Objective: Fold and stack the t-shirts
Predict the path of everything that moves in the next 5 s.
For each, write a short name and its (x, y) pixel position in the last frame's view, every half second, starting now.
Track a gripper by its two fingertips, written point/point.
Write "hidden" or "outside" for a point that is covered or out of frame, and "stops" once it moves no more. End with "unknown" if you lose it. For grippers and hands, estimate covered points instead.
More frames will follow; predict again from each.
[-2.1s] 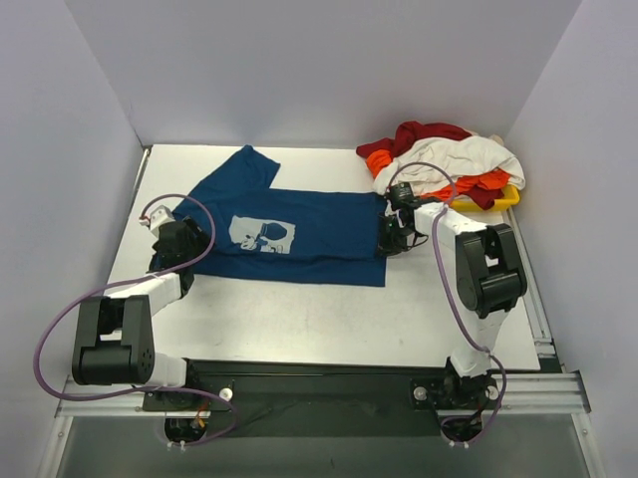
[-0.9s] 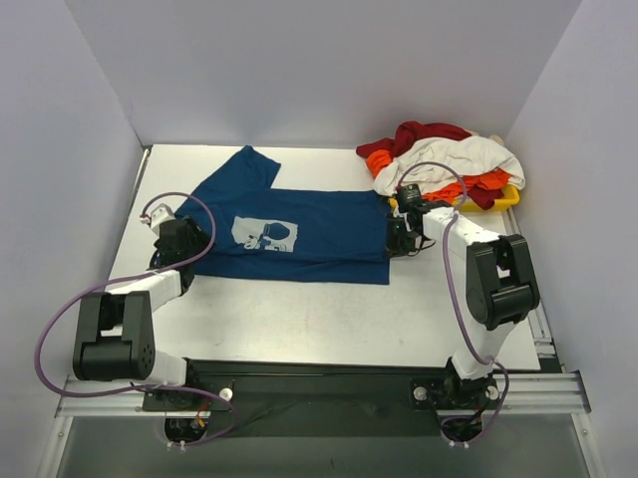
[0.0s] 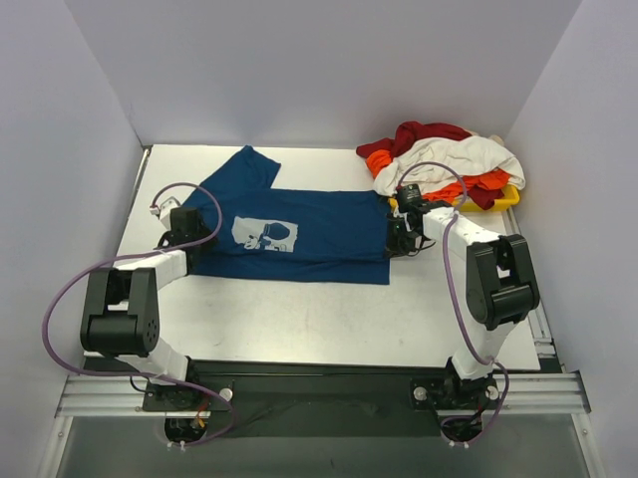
robot's left gripper: (199, 247)/(211, 238) (204, 248)/(210, 243) (211, 243)/(211, 243) (228, 226)/(228, 226) (243, 221)/(243, 221) (248, 220)/(248, 220) (252, 220)/(252, 220) (258, 221)/(259, 220) (261, 218)/(278, 209) (226, 229)/(242, 218) (222, 235)/(238, 224)
robot's right gripper: (385, 255)/(388, 256) (385, 255)/(388, 256) (385, 255)/(388, 256) (384, 255)/(387, 256) (384, 256)/(387, 256) (384, 255)/(387, 255) (384, 255)/(387, 256) (384, 255)/(387, 256) (382, 255)/(390, 256) (380, 249)/(391, 251) (363, 260)/(375, 260)

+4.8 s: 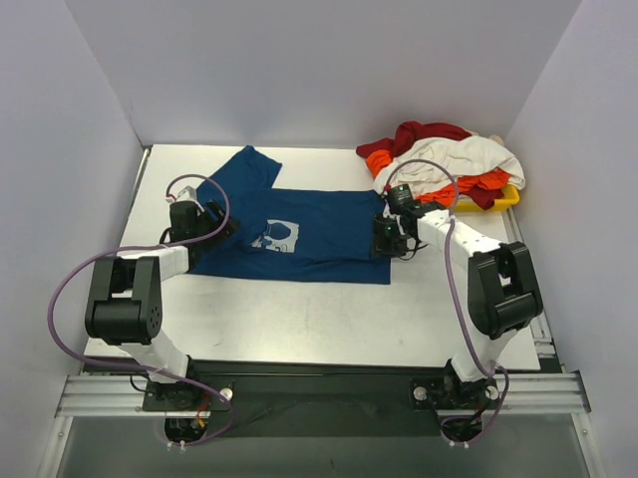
navy blue t-shirt with white print: (276, 228) (276, 228) (276, 228) (276, 228) (276, 228) (276, 228) (276, 229) (273, 236) (271, 252) (272, 263) (273, 267)
robot's left gripper: (222, 235)/(238, 223) (221, 235)/(238, 224) (216, 236)/(232, 223) (215, 237)/(230, 224) (214, 237)/(229, 224) (212, 238)/(228, 225) (207, 244)/(220, 228) (202, 253)/(210, 235) (196, 271)/(202, 252) (189, 287)/(196, 267) (194, 295)/(205, 276)
robot's right gripper: (371, 255)/(383, 256) (357, 265)/(368, 265) (353, 258)/(365, 258) (353, 238)/(365, 239) (373, 246)/(386, 247) (378, 257)/(391, 258) (382, 270)/(393, 272) (383, 280)/(386, 280) (383, 298)/(387, 299) (384, 312)/(387, 313) (381, 310)/(396, 311)

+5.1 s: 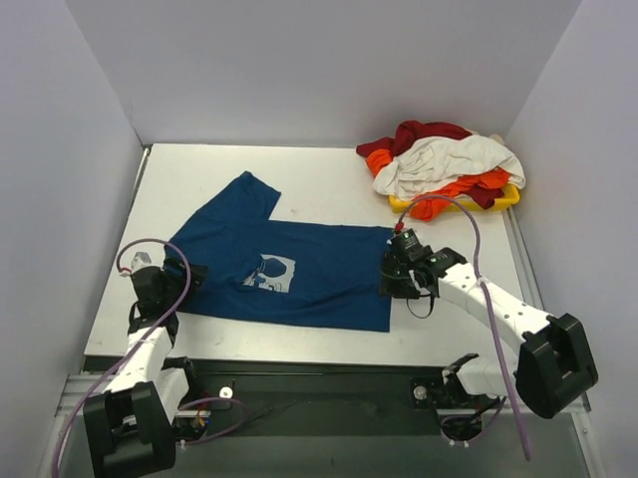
navy blue t-shirt with white print: (273, 267) (273, 267) (273, 267) (273, 267) (272, 268) (272, 279) (273, 288) (274, 293) stops
robot's left gripper: (195, 286)/(206, 268) (196, 219)/(213, 207) (209, 202)/(228, 191) (215, 244)/(234, 231) (216, 269)/(233, 254) (213, 286)/(230, 268) (212, 295)/(228, 277) (205, 300)/(223, 283) (202, 271)/(223, 257) (204, 260)/(226, 247) (212, 226)/(231, 217)
robot's right gripper: (380, 293)/(395, 295) (384, 235)/(397, 239) (381, 230)/(394, 235) (353, 244)/(367, 247) (355, 262)/(368, 265) (357, 268)/(370, 272) (358, 280)/(371, 284) (366, 291)/(380, 294) (397, 246)/(409, 249) (394, 251)/(405, 253) (397, 252)/(400, 252)

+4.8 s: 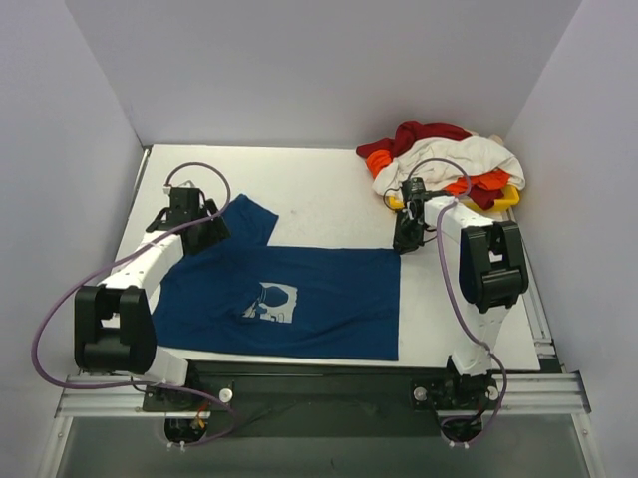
navy blue t-shirt with white print: (275, 294) (275, 294) (275, 294) (275, 294) (275, 294) (276, 287) (278, 278) (278, 278) (277, 283) (277, 291) (277, 295)
robot's left gripper: (207, 246)/(228, 235) (219, 200)/(236, 192) (235, 196)/(250, 191) (235, 196)/(246, 193) (241, 196)/(242, 196) (241, 191)/(241, 191) (237, 179)/(237, 179) (223, 196)/(223, 196) (209, 226)/(209, 226) (183, 246)/(183, 246) (172, 259)/(172, 259)
robot's right gripper: (396, 251)/(401, 252) (396, 252)/(399, 253) (395, 253)/(398, 254) (394, 254)/(397, 254) (393, 254)/(396, 255) (393, 248)/(396, 249) (393, 222)/(397, 223) (398, 240)/(401, 241) (398, 253)/(402, 254) (399, 260)/(403, 261) (402, 266)/(405, 267)

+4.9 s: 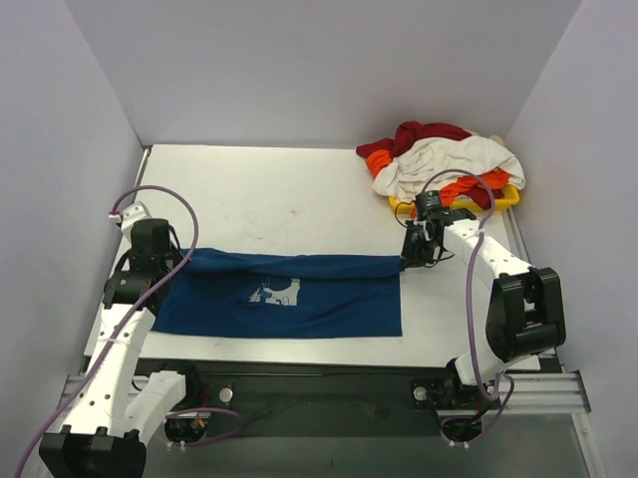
navy blue t-shirt with white print: (277, 295) (277, 297) (278, 297) (278, 297) (279, 297) (283, 296) (303, 290) (317, 288) stops
robot's left gripper: (174, 257)/(174, 257) (169, 274)/(169, 274) (178, 287)/(178, 287) (183, 290)/(183, 290) (187, 292)/(187, 292) (198, 296)/(198, 296) (230, 281)/(230, 281) (240, 282)/(246, 279) (220, 286)/(235, 277) (207, 276)/(222, 264) (211, 270)/(224, 258)
robot's right gripper: (401, 264)/(405, 265) (398, 277)/(403, 278) (377, 268)/(394, 270) (369, 276)/(384, 277) (366, 287)/(382, 289) (368, 292)/(382, 294) (392, 284)/(406, 288) (408, 280)/(423, 285) (320, 254)/(336, 253) (272, 276)/(289, 272) (254, 291)/(271, 287)

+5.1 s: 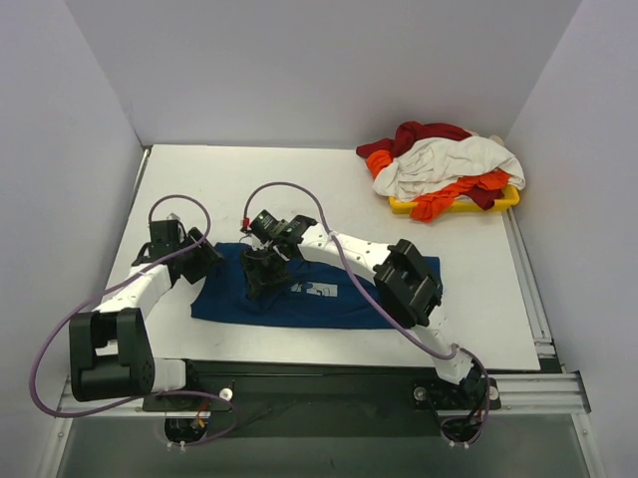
robot's left gripper: (210, 270)/(224, 258) (209, 278)/(223, 266) (210, 287)/(224, 274) (214, 290)/(228, 277) (215, 289)/(228, 277) (215, 292)/(228, 280) (227, 296)/(241, 286) (230, 301)/(243, 291) stops
robot's right gripper: (250, 297)/(266, 293) (248, 326)/(262, 316) (263, 273)/(278, 265) (259, 281)/(274, 272) (262, 285)/(269, 280) (270, 286)/(273, 283) (279, 299)/(289, 291) (261, 286)/(276, 275) (250, 298)/(263, 287) (259, 296)/(273, 286) (266, 298)/(275, 291)

